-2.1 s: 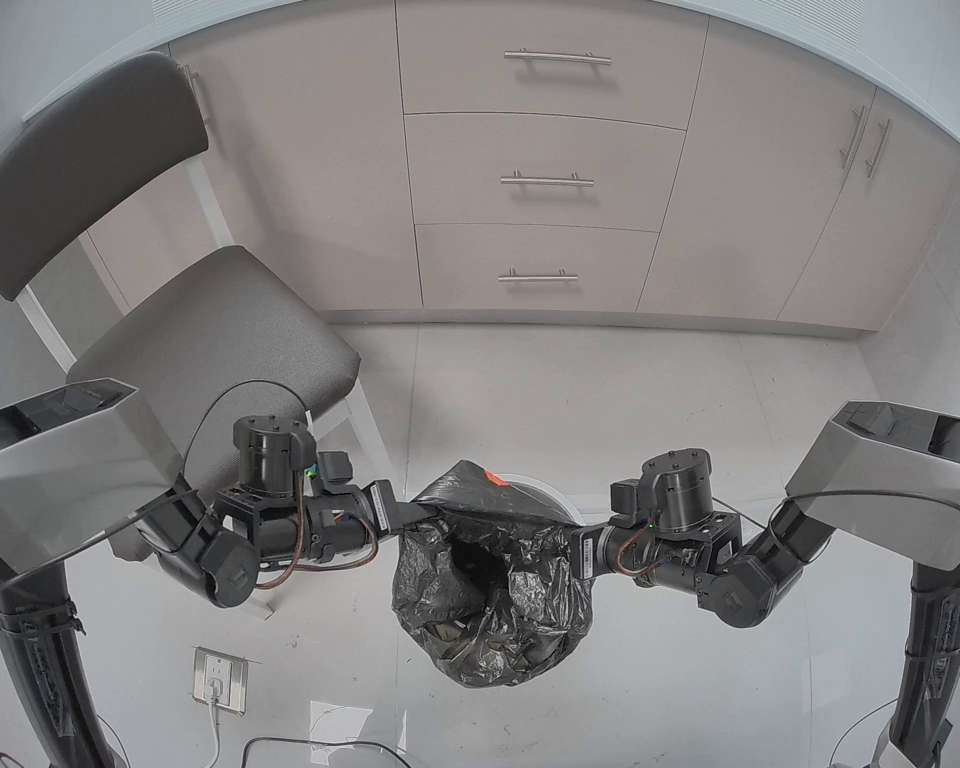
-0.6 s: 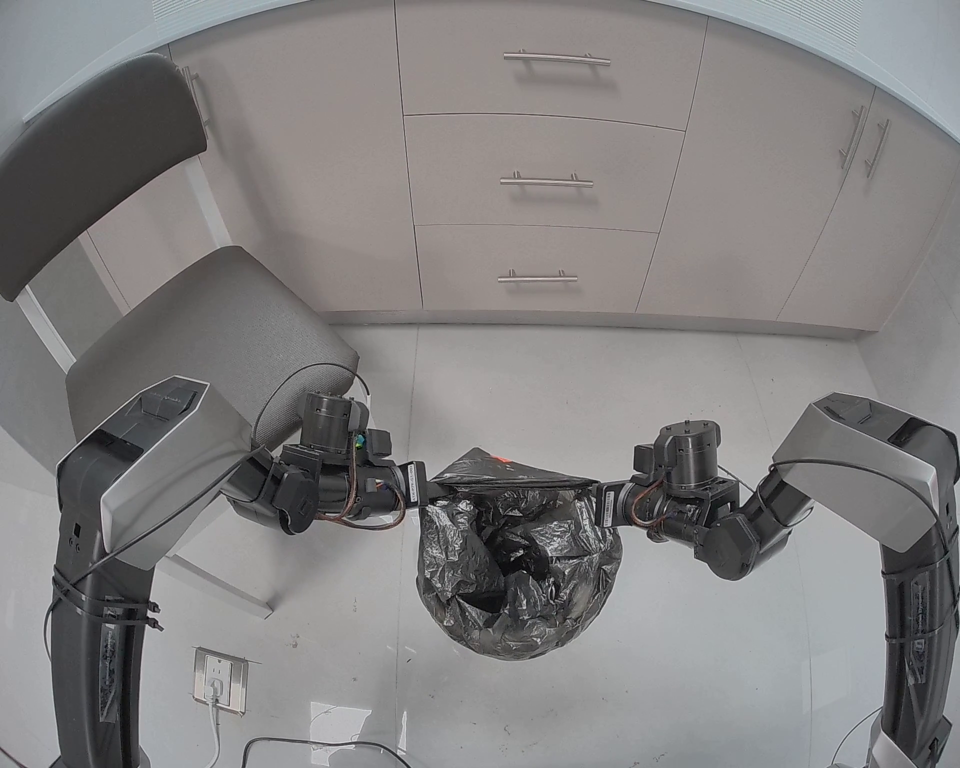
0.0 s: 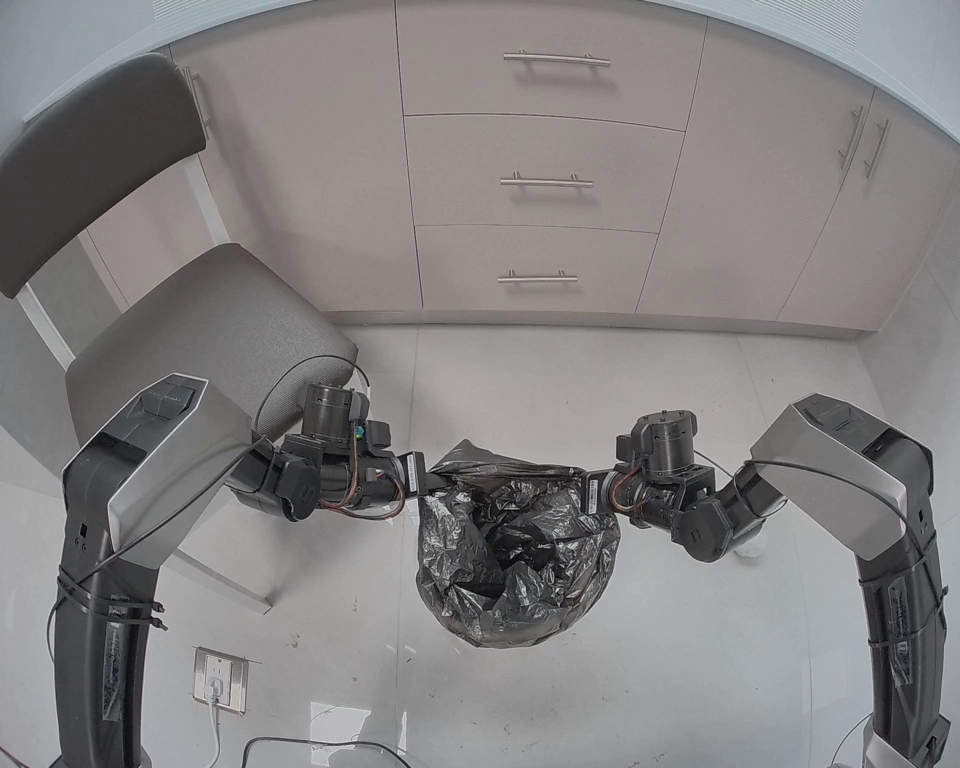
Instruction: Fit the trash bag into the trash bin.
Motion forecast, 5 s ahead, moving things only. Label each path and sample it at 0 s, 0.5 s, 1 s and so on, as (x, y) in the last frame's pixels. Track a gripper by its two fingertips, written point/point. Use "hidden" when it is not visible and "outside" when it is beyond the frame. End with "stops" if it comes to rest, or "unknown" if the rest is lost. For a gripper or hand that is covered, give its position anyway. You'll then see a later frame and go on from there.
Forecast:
robot's left gripper: (435, 491)/(438, 491) (436, 494)/(438, 493) (430, 494)/(433, 494) (408, 513)/(459, 500) (397, 503)/(455, 493) (385, 491)/(451, 489) (396, 492)/(463, 490) (401, 483)/(471, 479) (380, 475)/(447, 472) (373, 476)/(439, 473) (366, 499)/(430, 497)
robot's right gripper: (587, 475)/(589, 475) (565, 478)/(606, 472) (558, 475)/(618, 467) (552, 475)/(612, 467) stops

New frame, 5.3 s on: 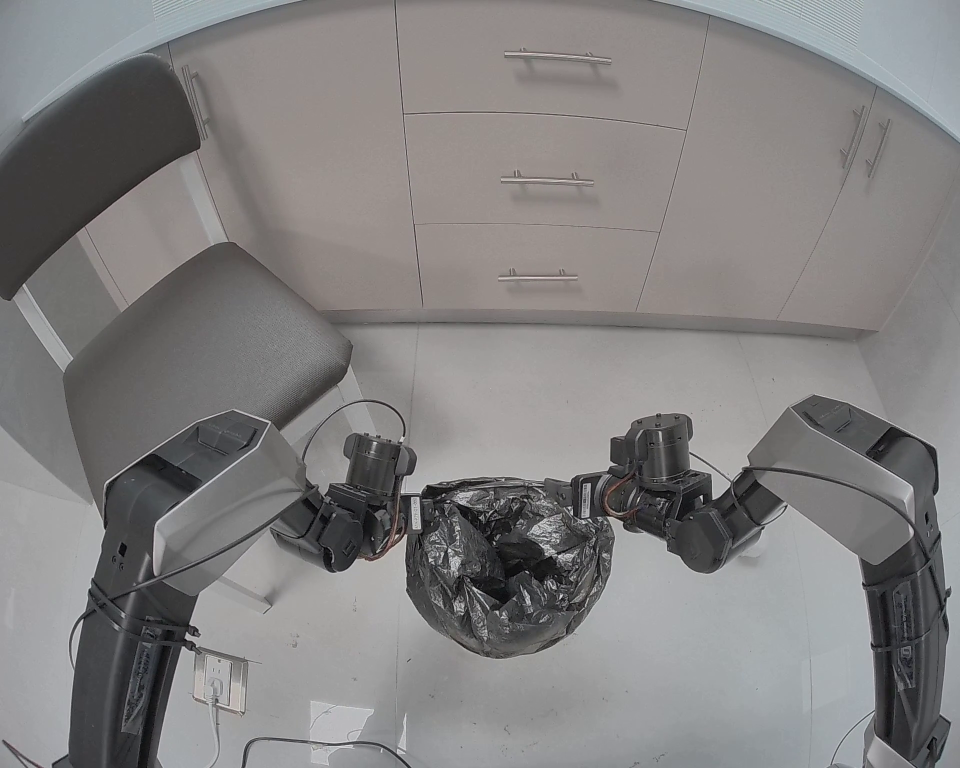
robot's left gripper: (360, 506)/(424, 505) (334, 520)/(403, 519) (368, 546)/(448, 553) (420, 576)/(500, 591) (438, 604)/(515, 630) (448, 586)/(525, 610) (456, 588)/(532, 610) (457, 602)/(532, 627) (463, 630)/(537, 660) (466, 657)/(539, 686) (478, 643)/(555, 666)
robot's right gripper: (551, 480)/(612, 471) (553, 505)/(618, 497) (566, 591)/(627, 579) (567, 604)/(627, 592) (572, 596)/(632, 585) stops

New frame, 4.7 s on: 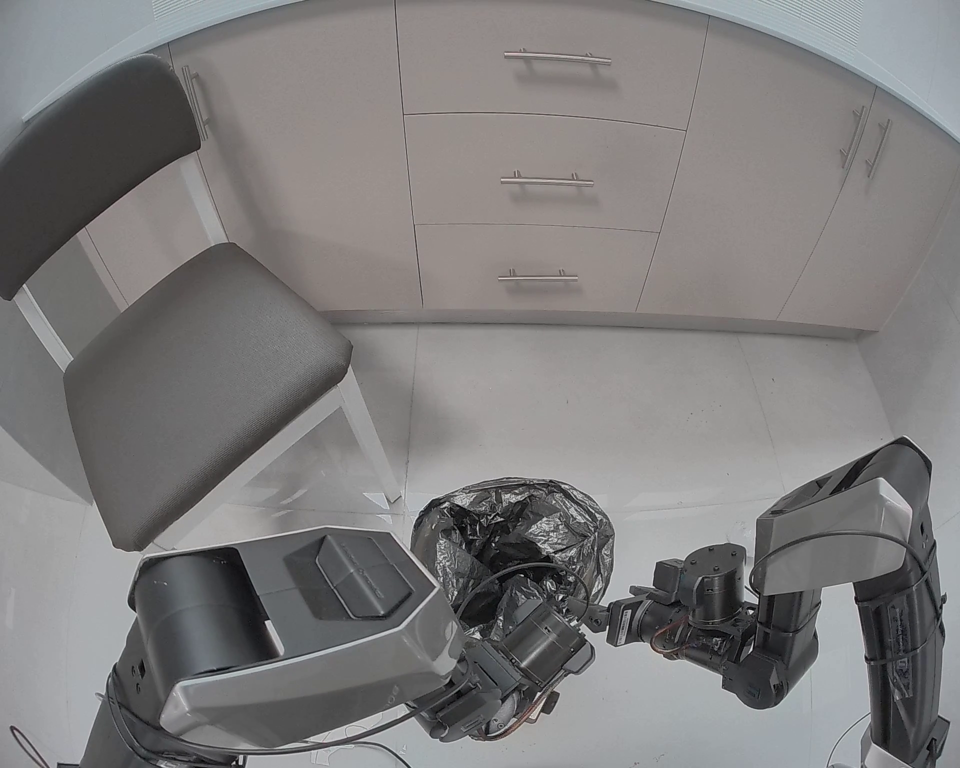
robot's left gripper: (467, 662)/(540, 690) (487, 600)/(571, 618) (472, 575)/(550, 588) (478, 625)/(552, 645) (487, 648)/(560, 672) (489, 644)/(572, 665) (436, 556)/(524, 557) (393, 522)/(477, 516) (392, 524)/(475, 517) (394, 528)/(476, 522) (396, 532)/(477, 526)
robot's right gripper: (574, 599)/(634, 588) (573, 599)/(633, 589) (573, 600)/(632, 589) (574, 596)/(633, 586) (576, 593)/(634, 584) (576, 548)/(635, 541) (558, 501)/(621, 499) (576, 489)/(639, 488) (584, 500)/(646, 499) (575, 511)/(634, 507) (571, 502)/(629, 499)

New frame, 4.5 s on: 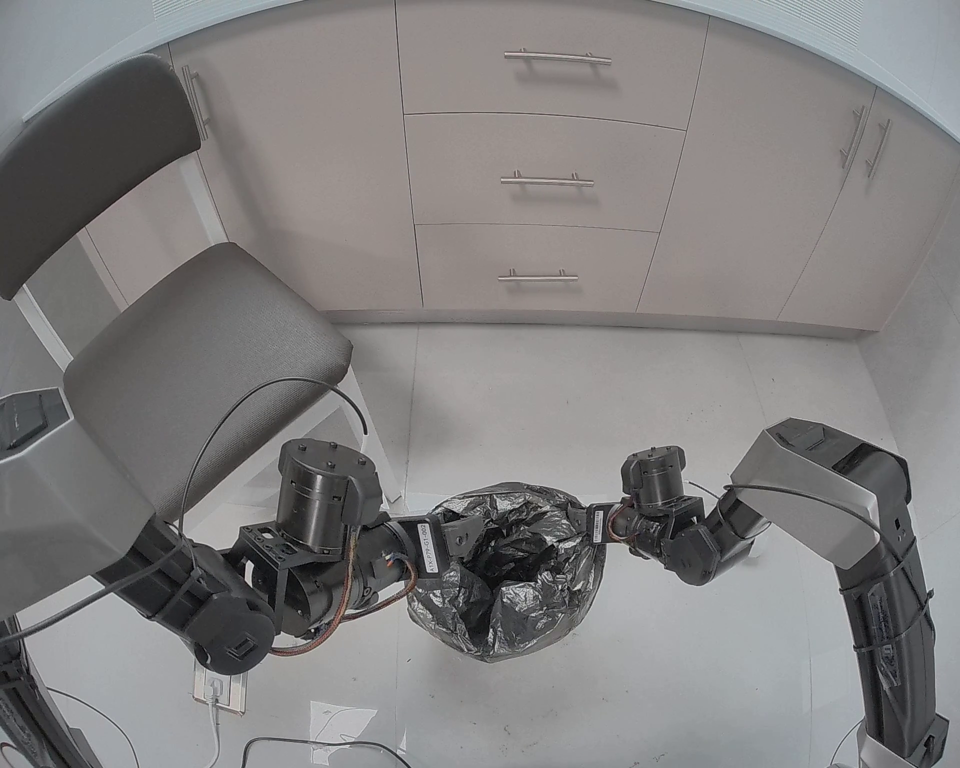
robot's right gripper: (575, 511)/(634, 507) (571, 502)/(629, 499) (584, 501)/(641, 499) (600, 523)/(660, 518) (594, 535)/(654, 527) (583, 531)/(641, 523) (598, 507)/(659, 502) (608, 472)/(670, 470) (546, 520)/(610, 506) (560, 556)/(624, 536) (566, 571)/(628, 548)

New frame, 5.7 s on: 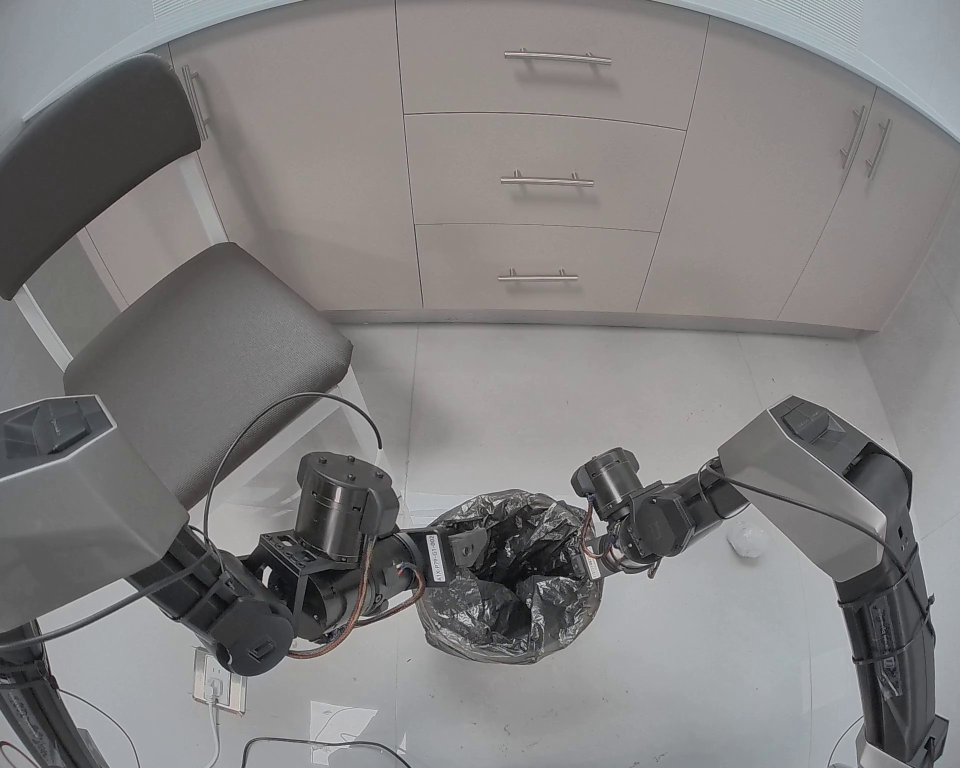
robot's left gripper: (399, 540)/(480, 534) (399, 540)/(480, 535) (399, 541)/(480, 535) (400, 542)/(480, 537) (402, 543)/(482, 538) (405, 552)/(484, 548) stops
robot's right gripper: (586, 563)/(649, 539) (599, 561)/(661, 537) (569, 513)/(639, 499) (630, 437)/(694, 437) (662, 410)/(716, 416) (705, 548)/(752, 546) (707, 568)/(754, 564) (711, 569)/(758, 565) (715, 555)/(761, 552) (721, 543)/(767, 540) (733, 536)/(778, 532)

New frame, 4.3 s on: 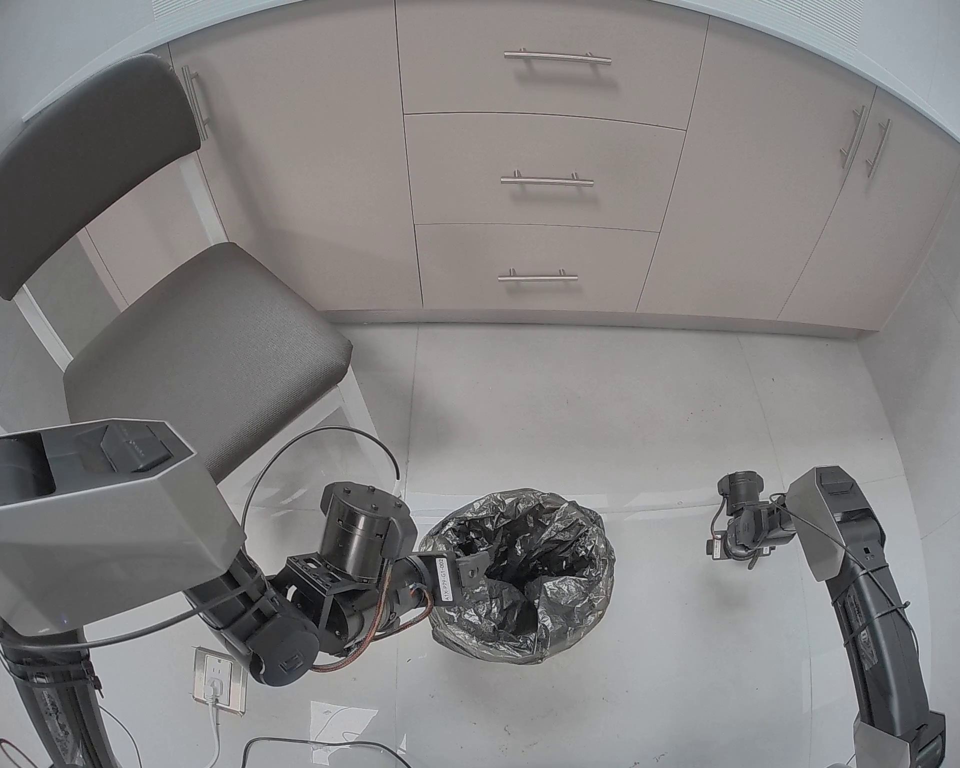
robot's right gripper: (720, 549)/(766, 545) (728, 530)/(773, 526) (735, 540)/(780, 537) (728, 542)/(773, 538) (730, 530)/(775, 523) (731, 530)/(775, 523) (733, 529)/(778, 524) (733, 529)/(778, 524) (732, 529)/(777, 523) (734, 530)/(774, 525) (754, 528)/(756, 527)

